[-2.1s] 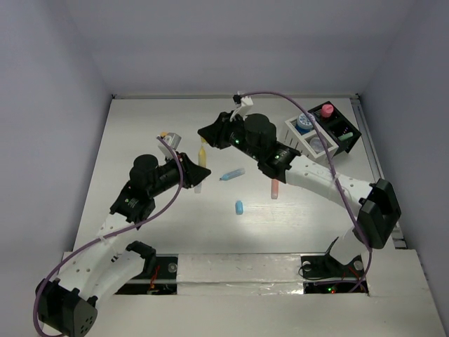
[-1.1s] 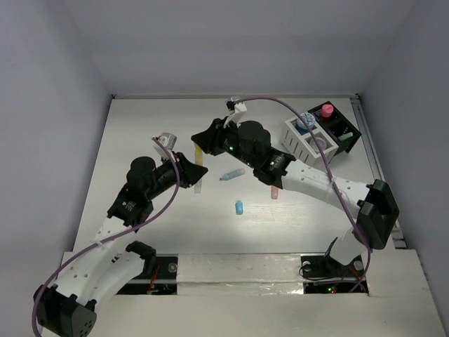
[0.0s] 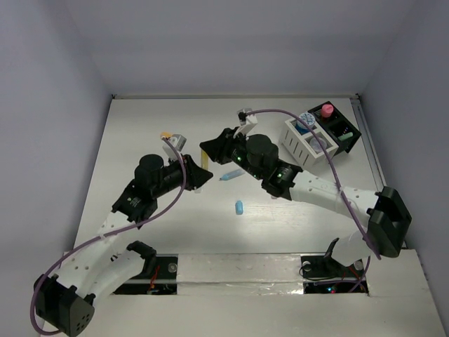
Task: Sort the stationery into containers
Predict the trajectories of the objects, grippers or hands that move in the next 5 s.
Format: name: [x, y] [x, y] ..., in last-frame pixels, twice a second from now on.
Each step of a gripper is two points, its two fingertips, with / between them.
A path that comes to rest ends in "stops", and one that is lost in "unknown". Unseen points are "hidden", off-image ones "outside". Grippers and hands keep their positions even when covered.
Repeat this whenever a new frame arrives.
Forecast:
yellow highlighter: [204, 167] [206, 171] [206, 174] [212, 169] [207, 173] [201, 173] [202, 173] [208, 175] [213, 176] [246, 154] [330, 124]
yellow cap: [204, 152] [206, 157] [207, 159] [216, 154] [211, 160] [201, 161] [202, 161] [212, 160] [220, 160] [254, 141] [343, 115]
robot's left gripper: [208, 172]/[211, 172] [209, 175]/[211, 176] [210, 179]/[212, 180] [215, 172]/[218, 173] [211, 179]/[214, 180] [202, 179]/[205, 180] [200, 177]/[203, 178] [206, 173]/[209, 175] [209, 157]/[222, 167] [194, 155]/[214, 170] [185, 162]/[208, 174]
robot's right gripper: [200, 145]/[204, 144] [203, 152]/[207, 151] [203, 156]/[207, 155] [213, 150]/[217, 149] [209, 159]/[213, 157] [198, 164]/[201, 161] [196, 167]/[198, 164] [210, 162]/[213, 160] [219, 159]/[221, 159] [250, 133]/[253, 133] [354, 114]/[358, 118]

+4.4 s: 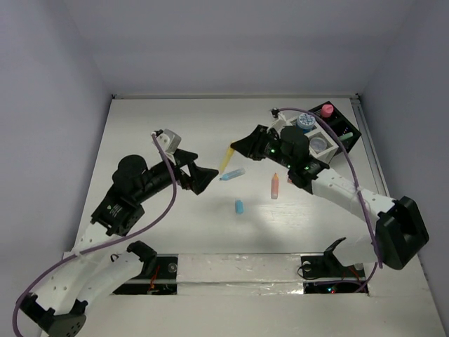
yellow highlighter: [225, 161] [330, 124] hidden hidden hidden [335, 133] stops
yellow cap: [232, 147] [343, 115] hidden hidden [335, 129] stops
robot's left gripper: [198, 155]/[218, 171] [187, 162]/[209, 174] [184, 163]/[206, 175] [182, 162]/[205, 173] [182, 162]/[205, 173] [178, 160]/[203, 169] [168, 158]/[194, 163] stops
robot's right gripper: [233, 142]/[236, 143] [344, 112]/[348, 115] [368, 104]/[373, 107] [360, 112]/[365, 114] [341, 102]/[359, 112] [240, 139]/[253, 127] [238, 182]/[247, 166] [234, 181]/[242, 165] [229, 180]/[238, 163] [233, 176]/[241, 158] [236, 178]/[243, 159]

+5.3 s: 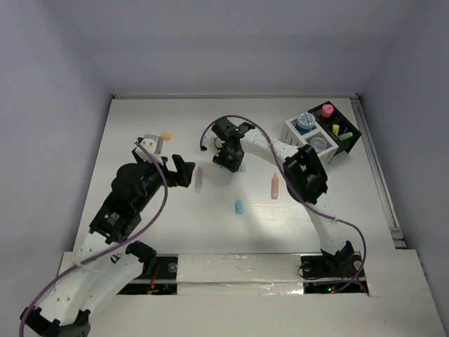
blue highlighter: [233, 168] [230, 160] [228, 139] [225, 146] [223, 148] [222, 149] [222, 149] [220, 152] [213, 157] [205, 162] [205, 163]
robot's left gripper: [168, 157]/[194, 163] [173, 159]/[198, 165] [197, 162]/[215, 164] [220, 159]/[230, 160] [227, 158]/[231, 158] [228, 160]/[231, 160] [224, 158]/[227, 158] [221, 163]/[224, 163] [213, 169]/[216, 169] [207, 170]/[210, 171] [207, 171]/[210, 172]
robot's right gripper: [233, 172]/[235, 165] [230, 168]/[232, 164] [225, 141]/[230, 139] [221, 148]/[225, 147] [220, 150]/[224, 149] [219, 151]/[223, 150] [219, 152]/[223, 151] [225, 155]/[241, 150] [229, 208]/[244, 200] [217, 224]/[233, 217] [226, 215]/[245, 206]

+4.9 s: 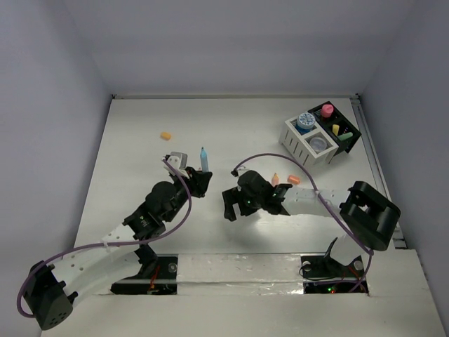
blue highlighter: [205, 163] [204, 163] [204, 164] [204, 164] [206, 165] [215, 169] [224, 172] [224, 167] [222, 164] stops
blue cap: hidden [239, 207] [240, 204] [242, 200] [243, 197] hidden [224, 139] [221, 142] [221, 146] stops
robot's left gripper: [207, 171]/[210, 171] [207, 171]/[210, 172] [207, 172]/[210, 172] [206, 171]/[209, 172] [207, 172]/[209, 173] [218, 177]/[220, 178] [226, 180]/[228, 181] [226, 176]/[229, 177] [224, 173]/[227, 173] [223, 171]/[226, 171] [222, 170]/[224, 170]
robot's right gripper: [225, 215]/[243, 207] [231, 206]/[250, 199] [229, 200]/[244, 195] [234, 197]/[244, 193] [240, 192]/[245, 191] [234, 141]/[239, 140] [221, 133]/[226, 132] [218, 136]/[223, 135] [219, 137]/[223, 136] [217, 139]/[221, 138] [217, 142]/[221, 141]

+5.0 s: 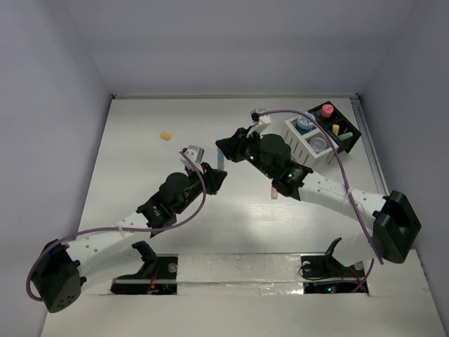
blue highlighter: [221, 162] [227, 161] [228, 174] [229, 177] [240, 146] [322, 116] [347, 119] hidden hidden [339, 135] [339, 135]
blue cap: [220, 148] [229, 147] [232, 160] [233, 163] [245, 131] hidden hidden hidden hidden [340, 131] [340, 131]
robot's left gripper: [222, 170]/[225, 171] [228, 169]/[231, 170] [228, 178]/[230, 179] [227, 185]/[230, 186] [221, 173]/[236, 182] [215, 183]/[233, 194] [206, 180]/[225, 191] [205, 181]/[225, 190] [205, 181]/[225, 189] [199, 179]/[221, 183] [177, 152]/[198, 142]
robot's right gripper: [216, 142]/[221, 140] [225, 145]/[229, 144] [228, 157]/[232, 156] [229, 162]/[233, 162] [241, 128]/[245, 128] [332, 90]/[337, 93] [359, 103]/[364, 105] [355, 111]/[362, 114] [339, 100]/[359, 108] [264, 149]/[283, 148] [252, 168]/[269, 163]

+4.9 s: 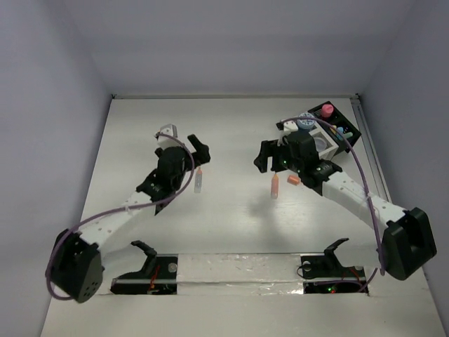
salmon orange highlighter: [275, 186] [275, 186] [275, 186] [275, 186] [275, 186] [275, 186] [275, 186] [275, 186] [275, 186] [275, 184] [275, 175]
robot's left gripper: [184, 154]/[206, 147] [166, 145]/[181, 134] [161, 136]/[173, 126] [162, 138]/[170, 133] [171, 136]/[174, 135] [243, 159]/[246, 160] [250, 185]/[254, 189] [235, 173]/[250, 186] [230, 168]/[245, 180] [226, 163]/[243, 173] [232, 174]/[248, 181]
robot's right gripper: [254, 162]/[271, 158] [249, 186]/[263, 180] [246, 190]/[257, 183] [245, 190]/[256, 183] [246, 188]/[258, 182] [260, 178]/[275, 173] [271, 186]/[288, 185] [271, 188]/[288, 188] [269, 193]/[287, 193] [269, 183]/[283, 183] [276, 173]/[281, 173]

